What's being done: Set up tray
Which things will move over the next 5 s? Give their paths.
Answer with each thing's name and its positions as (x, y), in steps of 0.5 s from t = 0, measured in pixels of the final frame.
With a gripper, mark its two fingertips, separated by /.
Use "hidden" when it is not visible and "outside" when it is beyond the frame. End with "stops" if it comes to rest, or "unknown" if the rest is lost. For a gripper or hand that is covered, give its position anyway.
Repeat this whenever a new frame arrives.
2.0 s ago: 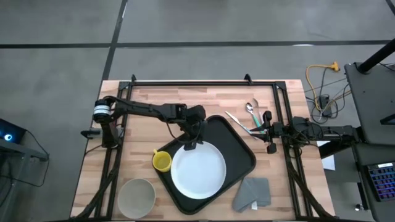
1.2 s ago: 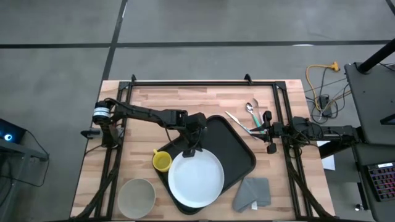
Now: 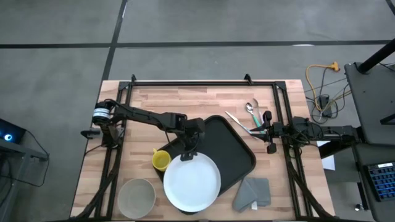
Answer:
robot's left gripper: (197, 154)/(197, 154) (199, 150)/(199, 150) (198, 150)/(198, 150) (198, 149)/(197, 152) (198, 148)/(197, 152) (193, 147)/(193, 150) (186, 157)/(185, 161) (178, 175)/(176, 180) (170, 181)/(168, 186) (163, 184)/(161, 189) (161, 187)/(160, 191)

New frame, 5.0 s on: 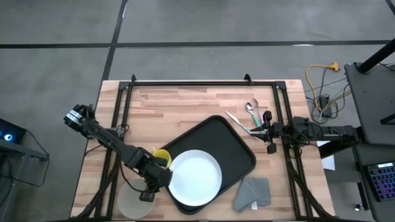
beige bowl: (136, 199) (136, 199) (136, 199) (136, 199) (136, 199) (136, 199) (137, 198) (139, 198) (140, 199) (149, 200) (165, 186)
robot's left gripper: (161, 187)/(160, 191) (156, 188)/(154, 193) (149, 179)/(148, 184) (146, 176)/(145, 180) (147, 177)/(146, 181) (148, 178)/(148, 183) (149, 179)/(149, 183) (148, 177)/(147, 182) (146, 183)/(146, 183) (153, 183)/(153, 183) (167, 169)/(167, 169)

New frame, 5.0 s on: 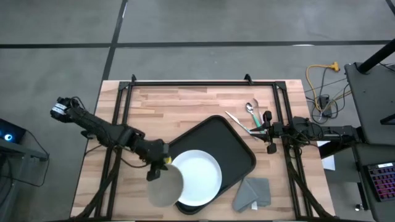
beige bowl: (165, 186) (176, 184) (188, 182) (191, 181) (191, 181) stops
robot's left gripper: (167, 169)/(167, 169) (182, 165)/(182, 165) (191, 164)/(191, 164) (193, 162)/(193, 162) (194, 163)/(194, 163) (194, 163)/(194, 163) (195, 163)/(195, 163) (195, 163)/(195, 164) (194, 161)/(194, 165) (198, 160)/(197, 164) (199, 159)/(198, 164)

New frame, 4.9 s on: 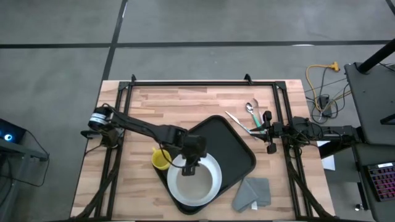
robot's left gripper: (200, 160)/(200, 164) (193, 160)/(191, 164) (172, 155)/(170, 159) (163, 146)/(161, 151) (159, 144)/(157, 148) (151, 141)/(149, 146) (147, 140)/(146, 145) (151, 143)/(149, 148) stops

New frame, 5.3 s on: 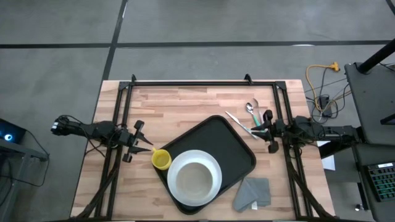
robot's right gripper: (251, 132)/(250, 130) (251, 133)/(250, 130) (251, 132)/(250, 130) (256, 137)/(255, 134) (266, 145)/(264, 143) (265, 151)/(263, 149) (260, 154)/(258, 152) (259, 164)/(257, 162) (257, 176)/(255, 173) (257, 186)/(255, 183) (261, 190)/(259, 188)

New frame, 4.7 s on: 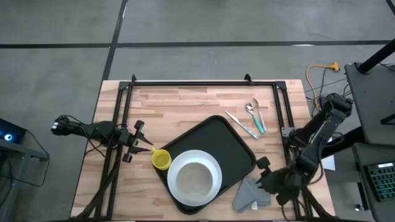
gray cloth napkin: (252, 194) (252, 194) (252, 194) (252, 194) (252, 194) (252, 194) (252, 194) (251, 194) (251, 194) (250, 192) (247, 185)
robot's right gripper: (258, 186)/(256, 184) (261, 193)/(259, 190) (266, 197)/(264, 195) (266, 197)/(265, 195) (268, 198)/(266, 195) (268, 198)/(263, 192) (263, 200)/(258, 195) (259, 199)/(254, 195) (253, 199)/(249, 196) (249, 198)/(249, 198) (245, 187)/(245, 187)

